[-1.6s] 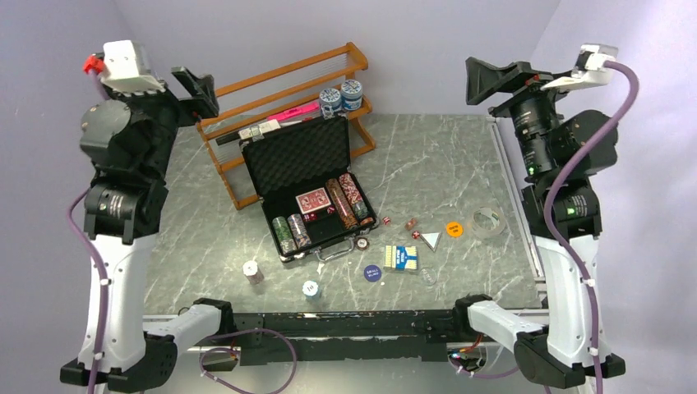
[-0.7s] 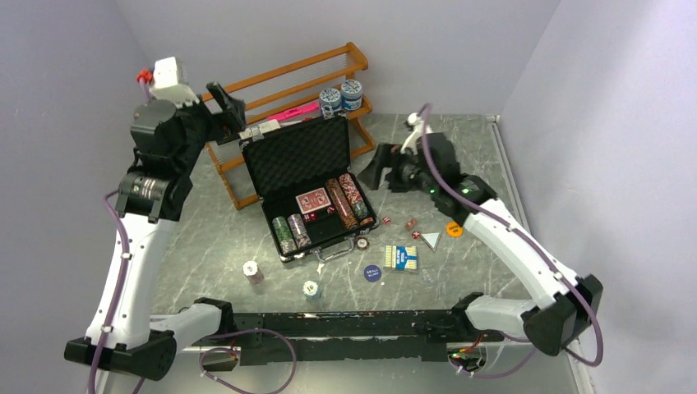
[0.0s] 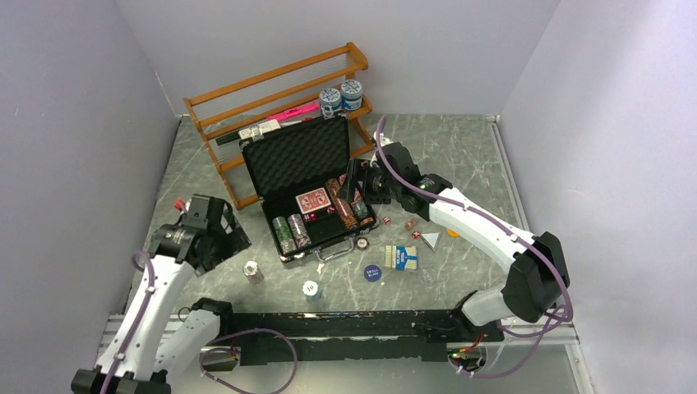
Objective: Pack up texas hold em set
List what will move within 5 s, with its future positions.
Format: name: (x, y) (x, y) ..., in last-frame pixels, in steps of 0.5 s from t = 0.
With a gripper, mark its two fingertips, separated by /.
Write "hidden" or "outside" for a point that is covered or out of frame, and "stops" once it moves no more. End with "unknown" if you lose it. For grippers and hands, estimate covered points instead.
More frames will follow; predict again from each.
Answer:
purple poker chip stack: (253, 272) (253, 272) (252, 271) (253, 253) (263, 195) (268, 164) (260, 151) (262, 158) (262, 162) (268, 165) (278, 173)
robot's left gripper: (214, 265)/(244, 247) (235, 270)/(256, 257) (242, 278)/(258, 268) (240, 249)/(251, 242) (259, 192)/(269, 191) (261, 166)/(270, 168) (256, 154)/(265, 157) (258, 161)/(267, 163) (260, 165)/(268, 167) (252, 164)/(262, 164) (227, 179)/(250, 175)
robot's right gripper: (338, 194)/(362, 196) (340, 198)/(364, 199) (342, 200)/(366, 200) (342, 202)/(365, 202) (311, 178)/(328, 190) (276, 172)/(286, 191) (268, 157)/(272, 176) (266, 153)/(270, 172) (262, 156)/(270, 173) (255, 157)/(262, 165) (274, 171)/(286, 174)

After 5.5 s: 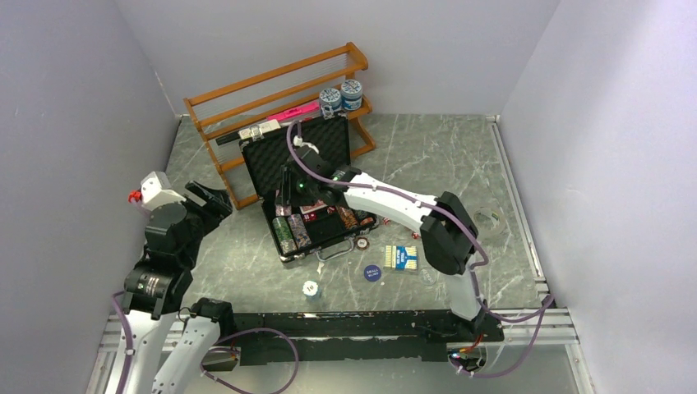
robot's left gripper: (204, 207)/(226, 190) (217, 203)/(239, 188) (217, 203)/(240, 189) (216, 208)/(238, 193) (216, 209)/(239, 194) (217, 211)/(240, 196) stops
robot's right gripper: (278, 202)/(291, 202) (275, 201)/(288, 201) (273, 207)/(285, 206) (271, 209)/(283, 207) (271, 221)/(289, 216) (268, 218)/(286, 213) (267, 217)/(284, 212) (270, 213)/(281, 210) (270, 210)/(282, 207) (273, 215)/(284, 212) (269, 215)/(288, 211)

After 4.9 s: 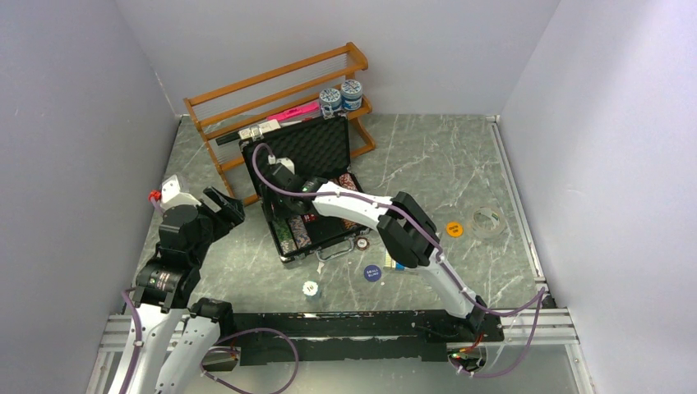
light blue poker chip stack: (311, 291) (311, 291) (311, 291) (312, 284) (314, 276) (315, 268) (307, 220) (299, 219) (298, 209) (284, 182) (273, 177)
robot's left gripper: (217, 216)/(241, 201) (216, 210)/(241, 195) (217, 204)/(242, 189) (217, 204)/(242, 189) (217, 210)/(241, 195) (235, 211)/(258, 203) (293, 210)/(302, 220) (302, 228)/(304, 238) (302, 220)/(304, 227) (278, 190)/(287, 193) (273, 190)/(281, 191)
robot's right gripper: (268, 216)/(287, 212) (295, 210)/(318, 201) (310, 283)/(325, 263) (301, 294)/(315, 270) (306, 298)/(315, 282) (309, 270)/(318, 260) (307, 221)/(311, 214) (302, 221)/(302, 215) (293, 210)/(298, 200) (269, 183)/(288, 186) (267, 176)/(282, 180)

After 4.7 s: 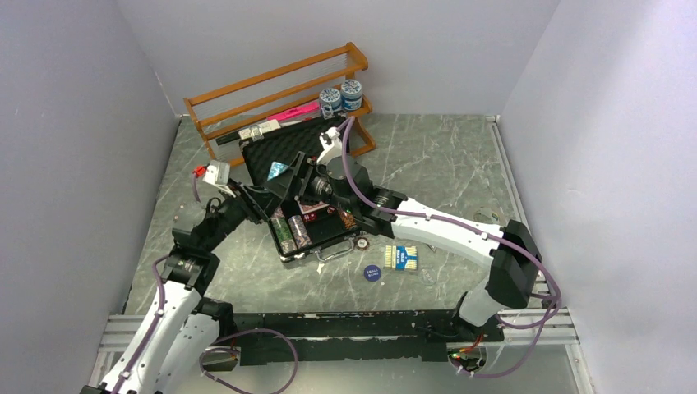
light blue poker chip stack: (278, 175) (269, 177) (272, 179) (278, 194) (283, 201) (286, 200) (288, 203) stops
robot's left gripper: (276, 187)/(285, 190) (273, 189)/(280, 190) (271, 191)/(279, 190) (242, 202)/(266, 200) (224, 207)/(250, 202) (223, 207)/(249, 202) (224, 208)/(249, 203) (226, 209)/(251, 204) (226, 209)/(251, 204) (234, 205)/(259, 201) (244, 201)/(270, 198)
robot's right gripper: (266, 183)/(283, 187) (262, 178)/(279, 181) (262, 179)/(273, 182) (275, 196)/(287, 197) (280, 205)/(292, 204) (280, 203)/(292, 200) (282, 206)/(293, 203) (284, 208)/(296, 205) (279, 203)/(300, 198) (317, 190)/(343, 187) (372, 235)/(404, 236)

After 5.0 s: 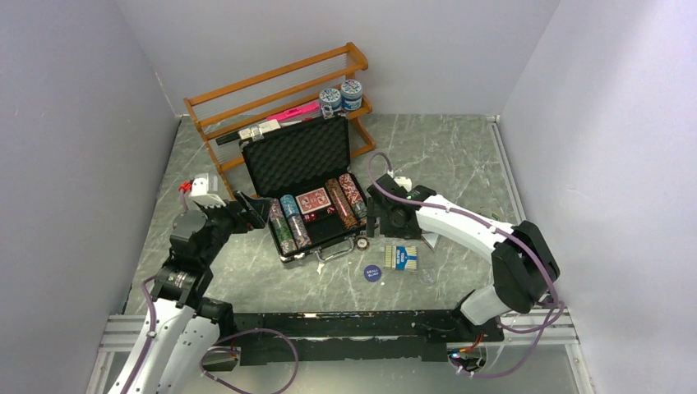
blue and yellow card box: (401, 258) (401, 258) (401, 258) (401, 258) (401, 258) (397, 255) (375, 237) (343, 220) (317, 223) (313, 220) (317, 217)
robot's left gripper: (245, 201)/(271, 199) (247, 201)/(273, 198) (248, 202)/(274, 200) (251, 203)/(276, 201) (252, 204)/(277, 202) (252, 204)/(277, 202) (251, 206)/(276, 204) (259, 209)/(282, 208) (293, 227)/(303, 222) (303, 223)/(310, 219) (305, 221)/(306, 220)
robot's right gripper: (374, 235)/(405, 237) (393, 234)/(422, 248) (400, 233)/(417, 261) (401, 238)/(415, 265) (395, 238)/(408, 267) (396, 245)/(407, 272) (392, 241)/(401, 260) (340, 208)/(352, 227) (313, 213)/(326, 232) (306, 212)/(318, 231) (310, 205)/(329, 232)

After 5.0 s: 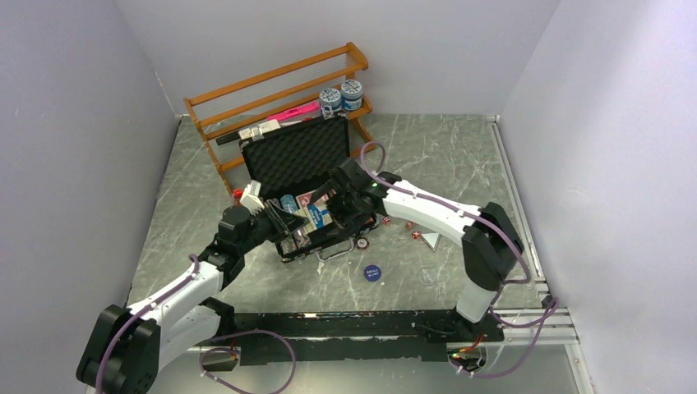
short orange-brown poker chip stack: (411, 224) (411, 224) (411, 224) hidden hidden hidden hidden (410, 224) (409, 223) (407, 222) (388, 219)
robot's left gripper: (304, 221)/(306, 220) (308, 221)/(310, 219) (316, 228)/(318, 226) (317, 227)/(330, 217) (305, 230)/(316, 225) (310, 232)/(316, 230) (306, 225)/(317, 222) (288, 211)/(314, 204) (281, 213)/(308, 206) (278, 217)/(305, 210) (276, 219)/(304, 212)
robot's right gripper: (311, 205)/(330, 232) (385, 203)/(404, 229) (392, 203)/(411, 226) (385, 204)/(404, 226) (379, 206)/(395, 226) (378, 208)/(394, 228) (391, 203)/(416, 218) (402, 211)/(424, 219) (403, 216)/(418, 223) (408, 218)/(412, 220) (393, 211)/(397, 213)

